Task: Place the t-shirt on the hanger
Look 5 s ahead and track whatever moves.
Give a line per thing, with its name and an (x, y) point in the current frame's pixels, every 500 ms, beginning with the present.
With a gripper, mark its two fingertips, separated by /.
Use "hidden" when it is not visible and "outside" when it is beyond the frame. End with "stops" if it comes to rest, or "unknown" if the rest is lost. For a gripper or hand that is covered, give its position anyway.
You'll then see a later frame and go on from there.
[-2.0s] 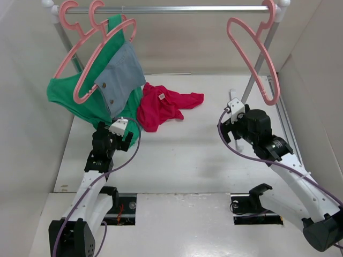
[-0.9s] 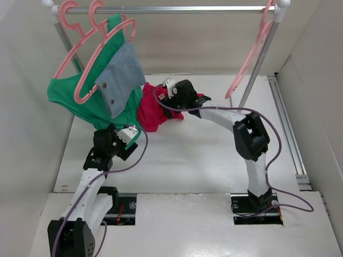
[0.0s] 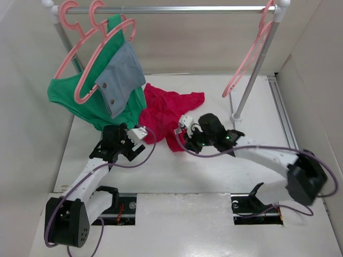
red t-shirt: (169, 114) (178, 127) (179, 127) (175, 122) (172, 121) (170, 132) (170, 133) (172, 134) stops
robot's left gripper: (125, 135)/(137, 150) (149, 137)/(153, 155) (157, 148)/(157, 150) (151, 153)/(150, 154) (159, 157)/(159, 158) (159, 154)/(155, 171) (153, 148)/(154, 163) (150, 139)/(157, 155) (155, 124)/(162, 141) (155, 142)/(155, 143) (154, 149)/(154, 150)
robot's right gripper: (184, 146)/(184, 146) (215, 154)/(215, 154) (218, 149)/(218, 149) (198, 117)/(198, 117) (192, 93)/(192, 93) (202, 142)/(213, 134) (183, 148)/(192, 138) (191, 160)/(191, 160) (201, 154)/(212, 147) (195, 130)/(203, 127) (198, 133)/(198, 133)

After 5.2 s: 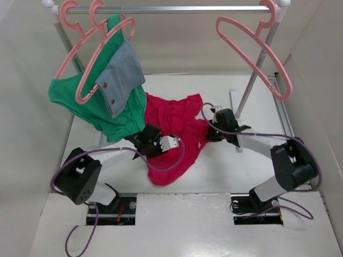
red t-shirt: (174, 135) (177, 139) (182, 140) (183, 146) (182, 147) stops
pink plastic hanger: (257, 50) (257, 50) (257, 50) (257, 51) (256, 51) (256, 51) (255, 51) (251, 51) (241, 56) (227, 98) (244, 112)
robot's left gripper: (153, 147)/(155, 153) (163, 105)/(174, 119) (162, 124)/(162, 125) (146, 152)/(146, 153) (145, 136)/(152, 153) (151, 126)/(162, 145) (158, 129)/(168, 148) (158, 127)/(168, 147) (164, 127)/(171, 140) (196, 125)/(199, 140) (206, 121)/(212, 133)
robot's right gripper: (206, 138)/(206, 138) (216, 143)/(216, 143) (222, 141)/(222, 141) (220, 135)/(223, 134) (203, 144)/(215, 133) (203, 93)/(219, 74) (264, 54)/(294, 46) (257, 63)/(259, 62) (247, 61)/(248, 61) (235, 107)/(236, 106) (252, 120)/(252, 119)

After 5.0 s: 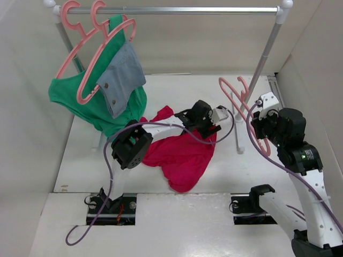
pink plastic hanger: (245, 112) (245, 124) (244, 128) (244, 131) (240, 137) (236, 146) (235, 150) (236, 149) (235, 146) (235, 144) (239, 141)
robot's left gripper: (206, 121)/(212, 133) (208, 124)/(209, 126) (208, 122)/(212, 130) (208, 129)/(208, 130) (201, 124)/(202, 125) (203, 116)/(204, 117) (202, 116)/(202, 117) (202, 116)/(202, 117) (200, 117)/(201, 117) (201, 121)/(201, 122) (199, 119)/(200, 120)
robot's right gripper: (252, 121)/(252, 121) (251, 132)/(252, 132) (250, 135)/(251, 135) (250, 138)/(250, 137) (245, 145)/(246, 144) (239, 156)/(240, 156) (243, 155)/(243, 154) (243, 154)/(243, 154) (244, 152)/(244, 152) (241, 149)/(242, 149) (244, 147)/(244, 147)

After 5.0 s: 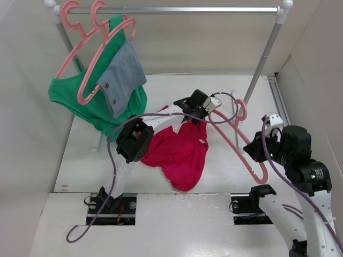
red t-shirt: (176, 147) (176, 147) (176, 147) (176, 147) (176, 147) (176, 147) (176, 147) (177, 146) (180, 143) (183, 140) (182, 137)
pink plastic hanger: (239, 141) (234, 145) (231, 147) (230, 147) (230, 148) (228, 150) (228, 150) (229, 148) (226, 141) (222, 134) (214, 130)
robot's left gripper: (199, 119)/(200, 120) (199, 115)/(199, 116) (199, 117)/(199, 118) (199, 118)/(200, 119) (199, 119)/(200, 120) (201, 117)/(201, 118) (201, 117)/(202, 118) (205, 117)/(206, 118) (212, 105)/(212, 106) (217, 111)/(217, 112) (207, 122)/(207, 125)
robot's right gripper: (244, 147)/(244, 147) (239, 152)/(239, 152) (236, 153)/(237, 153) (237, 152)/(238, 151) (236, 153)/(237, 153) (233, 155)/(234, 155) (235, 156)/(235, 156) (236, 153)/(236, 153) (236, 140)/(237, 140) (228, 134)/(228, 134) (223, 135)/(223, 134)

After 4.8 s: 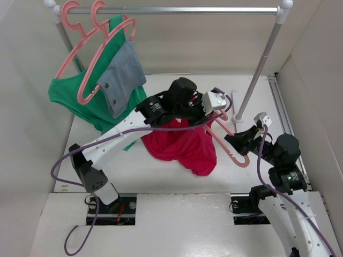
red t-shirt: (183, 139) (181, 135) (180, 132) (179, 133) (178, 133) (178, 132) (178, 129) (178, 129) (178, 131) (178, 134) (178, 138)
pink plastic hanger: (218, 130) (209, 130) (203, 130) (202, 129) (201, 129) (201, 127) (201, 123) (201, 124) (200, 126) (199, 131) (201, 139)
robot's left gripper: (210, 120)/(210, 121) (203, 118)/(203, 130) (191, 116)/(191, 125) (192, 120)/(192, 134) (192, 119)/(192, 139) (191, 119)/(191, 136) (184, 105)/(185, 130) (185, 106)/(184, 128) (184, 111)/(181, 132) (181, 114)/(176, 139) (175, 109)/(172, 133)
robot's right gripper: (225, 135)/(226, 135) (222, 136)/(223, 135) (221, 138)/(221, 137) (220, 138)/(220, 137) (220, 137)/(220, 137) (219, 137)/(219, 137) (218, 135)/(218, 135) (218, 138)/(218, 137) (218, 140)/(218, 139) (217, 139)/(217, 139) (216, 144)/(216, 143)

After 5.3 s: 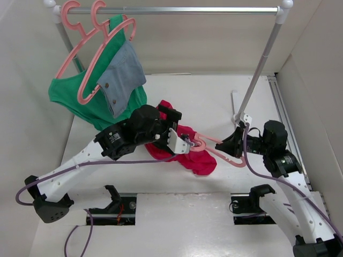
pink plastic hanger: (202, 142) (204, 139) (206, 138) (205, 139) (203, 137) (194, 137) (182, 141) (180, 144) (180, 144) (181, 138) (184, 128)
robot's left gripper: (176, 111)/(172, 135) (187, 119)/(181, 141) (192, 119)/(186, 138) (193, 123)/(188, 133) (193, 128)/(192, 130) (178, 126)/(177, 128) (167, 130)/(167, 132) (166, 137)/(165, 139) (166, 135)/(166, 137) (163, 130)/(162, 132) (160, 123)/(160, 125)
robot's right gripper: (216, 145)/(216, 144) (218, 144)/(218, 143) (219, 144)/(219, 144) (218, 144)/(218, 144) (218, 146)/(218, 146) (215, 140)/(223, 125) (211, 133)/(220, 126) (190, 146)/(198, 140) (187, 147)/(190, 144) (209, 141)/(209, 141) (232, 136)/(232, 136)

